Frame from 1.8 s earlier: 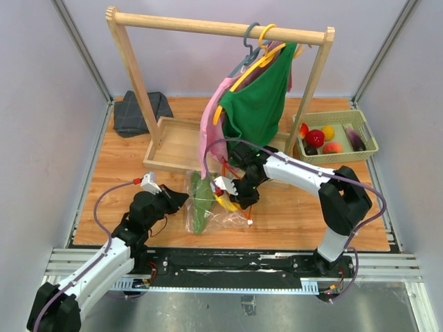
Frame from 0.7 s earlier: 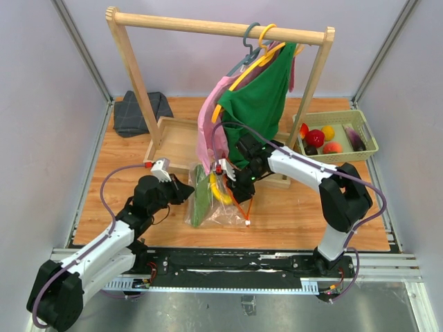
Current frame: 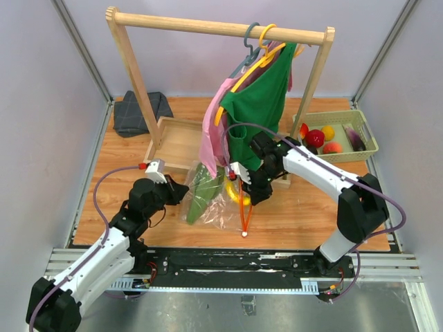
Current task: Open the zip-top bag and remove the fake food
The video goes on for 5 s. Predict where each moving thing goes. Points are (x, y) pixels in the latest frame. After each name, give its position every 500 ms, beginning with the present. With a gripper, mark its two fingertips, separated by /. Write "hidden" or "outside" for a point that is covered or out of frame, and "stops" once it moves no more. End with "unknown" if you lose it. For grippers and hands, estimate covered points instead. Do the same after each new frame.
yellow toy banana: (235, 193) (249, 198) (267, 198) (301, 174) (325, 152) (336, 136) (340, 132) stops
robot's left gripper: (187, 186)/(187, 186) (184, 187)/(184, 187) (182, 186)/(182, 186) (181, 187)/(181, 187) (180, 188)/(180, 188) (180, 188)/(180, 188) (181, 188)/(181, 188) (181, 188)/(181, 188) (182, 188)/(184, 187) (178, 191)/(190, 187) (182, 195)/(190, 193)
robot's right gripper: (253, 204)/(252, 201) (273, 211)/(272, 207) (286, 212)/(285, 208) (312, 197)/(313, 194) (330, 172)/(332, 170) (336, 147)/(338, 146) (337, 136)/(344, 135) (330, 140)/(338, 139) (298, 165)/(302, 156) (258, 194)/(257, 189) (242, 196)/(243, 193)

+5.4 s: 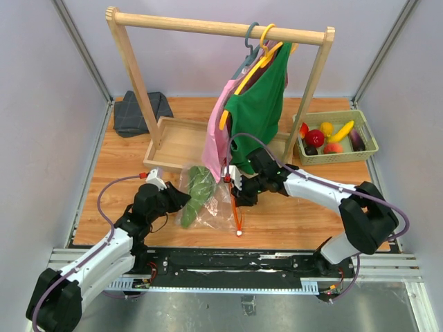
clear zip-top bag with orange zipper: (209, 198) (210, 201) (210, 202) (214, 203) (218, 203) (220, 203) (222, 202) (224, 201) (226, 201) (228, 201) (230, 201)
green leafy toy vegetable: (198, 194) (199, 197) (200, 198) (202, 201) (206, 202) (209, 202) (212, 202) (212, 203) (216, 203) (220, 204) (221, 204)
robot's left gripper: (188, 196)/(190, 195) (190, 197)/(190, 197) (187, 201)/(195, 198) (193, 209)/(196, 208) (198, 209)/(199, 208) (202, 209)/(203, 208) (205, 209)/(206, 208) (206, 209)/(208, 208) (211, 210)/(213, 209) (217, 212)/(220, 211) (220, 212)/(222, 212)
robot's right gripper: (234, 205)/(234, 201) (232, 210)/(232, 206) (231, 210)/(232, 206) (227, 213)/(229, 209) (230, 208)/(231, 207) (228, 211)/(228, 211) (223, 210)/(226, 208) (219, 207)/(224, 205) stops

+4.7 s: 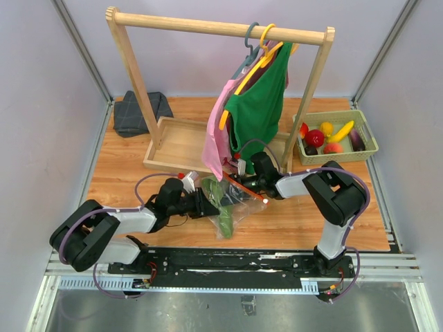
clear zip-top bag with orange zipper: (229, 201) (231, 201) (232, 201) (233, 199) (234, 197) (234, 193) (231, 192) stops
green leafy toy vegetable: (221, 204) (222, 204) (223, 204) (223, 203) (225, 201) (228, 197) (231, 192) (233, 189) (234, 188) (235, 188) (237, 186)
robot's left gripper: (218, 212)/(220, 212) (221, 212)/(222, 211) (220, 212)/(224, 211) (212, 207)/(216, 207) (214, 207)/(216, 207) (211, 204)/(211, 204) (205, 205)/(205, 205) stops
robot's right gripper: (219, 205)/(224, 203) (218, 204)/(224, 203) (221, 203)/(222, 203) (223, 200)/(225, 199) (224, 200)/(226, 199) (229, 194)/(231, 193) (232, 188)/(234, 186) (236, 185)/(237, 183) (237, 186)/(238, 184) (240, 190)/(240, 188) (246, 184)/(245, 181)

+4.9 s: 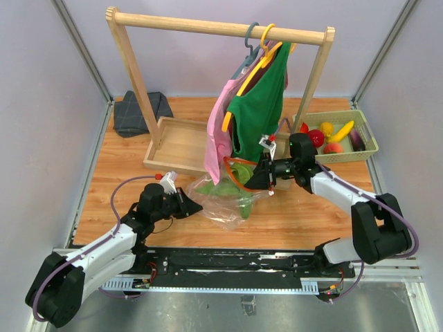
green leafy toy vegetable: (236, 187) (241, 183) (254, 171) (264, 159) (277, 154) (287, 148) (293, 146) (303, 148) (318, 148) (344, 137) (359, 115)
robot's left gripper: (201, 206)/(201, 206) (202, 206)/(202, 206) (199, 209)/(199, 209) (197, 210)/(197, 210) (196, 208)/(196, 208) (195, 206)/(195, 206) (194, 205)/(194, 205) (194, 203)/(194, 203) (193, 201)/(193, 201) stops
robot's right gripper: (243, 186)/(243, 184) (249, 186)/(249, 183) (260, 176)/(260, 173) (270, 168)/(270, 165) (282, 162)/(282, 159) (291, 156)/(291, 153) (296, 155)/(297, 152) (301, 163)/(303, 160) (318, 162)/(321, 159) (343, 146)/(348, 145) (358, 121)/(363, 122)

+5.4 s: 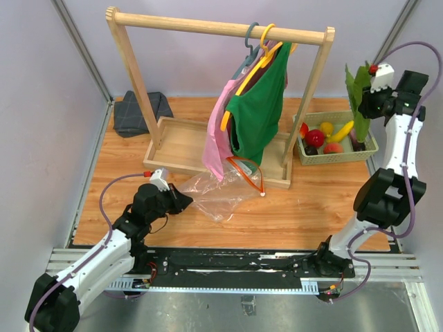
clear zip-top bag with orange zipper: (221, 189) (221, 189) (221, 190) (221, 190) (220, 190) (218, 190) (210, 192) (209, 196) stops
green leafy toy vegetable: (360, 101) (346, 107) (338, 124) (336, 127) stops
robot's left gripper: (191, 198)/(191, 198) (191, 199)/(191, 199) (191, 198)/(191, 198) (191, 199)/(191, 199) (191, 193)/(191, 193) (187, 195)/(187, 195) (176, 195)/(179, 194) (154, 185)/(171, 176) (157, 158)/(176, 158) (163, 133)/(183, 141) (162, 115)/(181, 131)
robot's right gripper: (359, 108)/(364, 107) (348, 112)/(352, 109) (345, 123)/(355, 113) (339, 126)/(357, 111) (323, 142)/(345, 125) (307, 163)/(324, 145) (305, 166)/(320, 148) (306, 168)/(320, 149) (310, 159)/(326, 137) (327, 125)/(353, 108) (340, 98)/(371, 86)

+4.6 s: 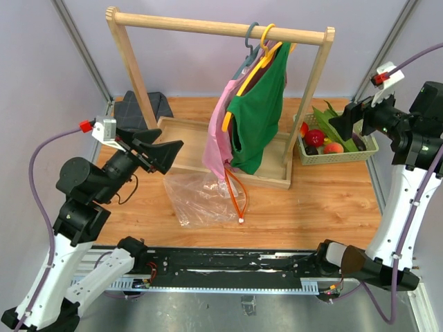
robot's left gripper: (162, 130)/(182, 139) (162, 115)/(181, 130) (164, 107)/(186, 121) stops
robot's right gripper: (330, 119)/(357, 103) (342, 96)/(373, 86) stops

